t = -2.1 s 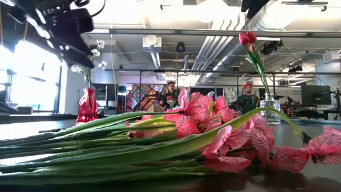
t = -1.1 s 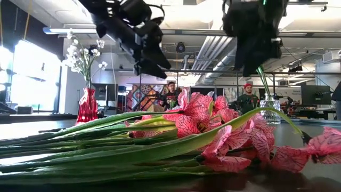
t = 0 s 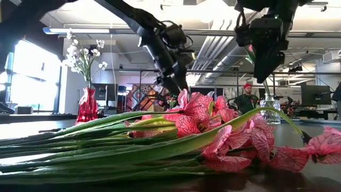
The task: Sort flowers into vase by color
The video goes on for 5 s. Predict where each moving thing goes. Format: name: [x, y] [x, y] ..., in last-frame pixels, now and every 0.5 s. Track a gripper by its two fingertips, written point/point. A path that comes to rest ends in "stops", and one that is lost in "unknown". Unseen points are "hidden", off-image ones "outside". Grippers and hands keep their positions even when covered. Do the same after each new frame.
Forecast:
left gripper: [180, 97]/[188, 93] [169, 108]/[178, 105] [157, 115]/[167, 114] [149, 119]/[158, 118] [146, 121]/[154, 120] [147, 121]/[153, 120] [147, 121]/[151, 120] [154, 96]/[157, 95] [162, 65]/[165, 64] [171, 35]/[173, 32] [178, 22]/[180, 19]
right gripper: [256, 80]/[259, 83] [258, 76]/[262, 79] [258, 74]/[263, 78] [258, 73]/[264, 78] [258, 71]/[265, 77] [257, 71]/[265, 77] [256, 70]/[265, 77] [242, 53]/[250, 59] [225, 32]/[231, 37] [209, 11]/[212, 14] [212, 3]/[216, 5]

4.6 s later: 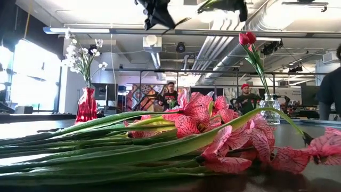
white flower bunch with green leaves: [212, 5] [204, 3] [204, 6] [204, 8] [201, 9] [199, 11] [194, 7] [175, 7] [157, 6] [131, 10] [101, 19]
left gripper: [173, 29]/[175, 26] [180, 20]/[182, 17] [185, 16]/[187, 10] [195, 14]/[198, 9] [203, 10]/[205, 8] [202, 11]/[204, 8] [196, 5]/[198, 3] [176, 7]/[177, 4] [156, 9]/[157, 6] [130, 21]/[131, 18] [101, 41]/[101, 36]
right gripper: [205, 6]/[208, 10] [214, 2]/[218, 4] [210, 3]/[212, 7] [199, 2]/[202, 6] [195, 0]/[198, 3] [207, 0]/[206, 3] [241, 0]/[237, 10] [234, 0]/[233, 8] [228, 0]/[228, 7] [226, 2]/[226, 7] [228, 5]/[226, 8]

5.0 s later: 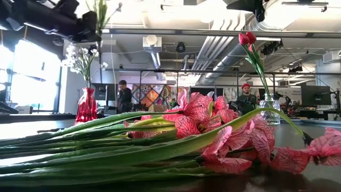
white flower bunch with green leaves: [101, 19] [94, 24] [87, 29] [90, 47] [81, 47] [76, 48] [70, 49] [67, 50] stops
left gripper: [101, 41]/[101, 36] [94, 44]/[94, 39] [87, 47]/[87, 42] [90, 63]/[91, 57] [77, 60]/[92, 51] [73, 65]/[86, 57] [69, 70]/[80, 63] [72, 79]/[79, 66] [95, 95]/[99, 82] [133, 116]/[141, 112] [143, 123]/[152, 121]
right gripper: [228, 5]/[226, 8] [224, 3]/[224, 9] [221, 0]/[222, 11] [224, 0]/[222, 9] [221, 0]/[224, 12] [236, 33]/[241, 42] [251, 66]/[259, 72] [262, 76]/[273, 82] [273, 80]/[284, 85] [290, 81]/[298, 85] [308, 82]/[313, 85]

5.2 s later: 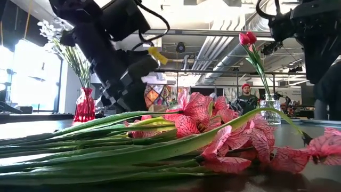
white flower bunch with green leaves: [170, 117] [152, 58] [144, 28] [131, 19] [150, 8] [155, 8] [163, 10] [172, 14] [173, 13] [172, 14] [167, 15]
left gripper: [141, 121]/[145, 119] [140, 64]/[143, 61] [138, 41]/[140, 37] [128, 31]/[131, 27] [150, 17]/[151, 13] [156, 11]/[157, 8] [163, 17]/[163, 12] [165, 29]/[169, 20] [176, 28]/[182, 15] [181, 28]/[185, 19] [173, 28]/[176, 24]
right gripper: [310, 81]/[314, 84] [298, 77]/[303, 80] [291, 74]/[297, 78] [262, 53]/[266, 73] [190, 15]/[190, 26] [173, 5]/[174, 15] [160, 1]/[161, 7] [168, 5]/[169, 8] [169, 5]/[170, 8] [168, 5]/[169, 10] [171, 3]/[172, 10]

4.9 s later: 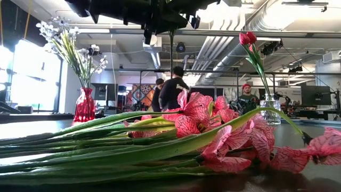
white flower bunch with green leaves: [65, 51] [65, 51] [65, 51] [65, 51] [64, 51] [64, 51] [67, 57] [76, 58] [86, 54] [92, 54] [92, 55]
white flower bunch with green leaves: [172, 14] [148, 17] [109, 32] [103, 34] [97, 37] [96, 37] [101, 54] [110, 58] [116, 59] [120, 57] [113, 55]
red glass vase: [84, 108] [84, 108] [84, 108] [84, 108] [84, 108] [84, 108] [94, 107] [103, 107] [104, 107] [108, 106] [108, 106]
sparse white blossom sprig: [88, 68] [88, 68] [88, 68] [88, 68] [88, 68] [88, 68] [102, 69] [115, 70] [114, 70] [121, 69] [121, 69]
left gripper: [178, 27]/[182, 23] [150, 32]/[152, 28] [111, 44]/[112, 39] [103, 46]/[105, 42] [95, 48]/[97, 44] [94, 48]/[96, 44] [100, 62]/[103, 58] [106, 62]/[116, 61] [109, 52]/[123, 53] [114, 45]/[127, 44] [108, 30]/[122, 34]
right gripper: [167, 4]/[169, 11] [185, 0]/[184, 5] [193, 2]/[197, 9] [193, 6]/[198, 13] [194, 9]/[198, 17] [194, 10]/[198, 18] [195, 11]/[199, 18] [195, 11]/[198, 19] [194, 10]/[198, 18] [209, 26]/[214, 33] [213, 52]/[216, 61]

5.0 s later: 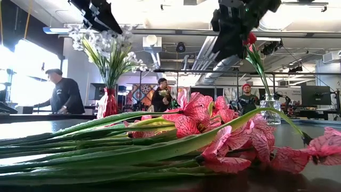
left gripper: [108, 30]/[122, 34] [111, 26]/[116, 21] [129, 17]/[132, 14] [146, 9]/[149, 6] [155, 34]/[160, 20] outside outside outside outside outside outside
right gripper: [213, 52]/[216, 61] [216, 58]/[218, 68] [226, 67]/[229, 74] [236, 76]/[239, 79] [250, 81]/[254, 84] [248, 74]/[252, 79] [251, 61]/[256, 71] [242, 46]/[250, 61] [249, 62]/[257, 78] [248, 64]/[256, 81] [246, 63]/[254, 81]

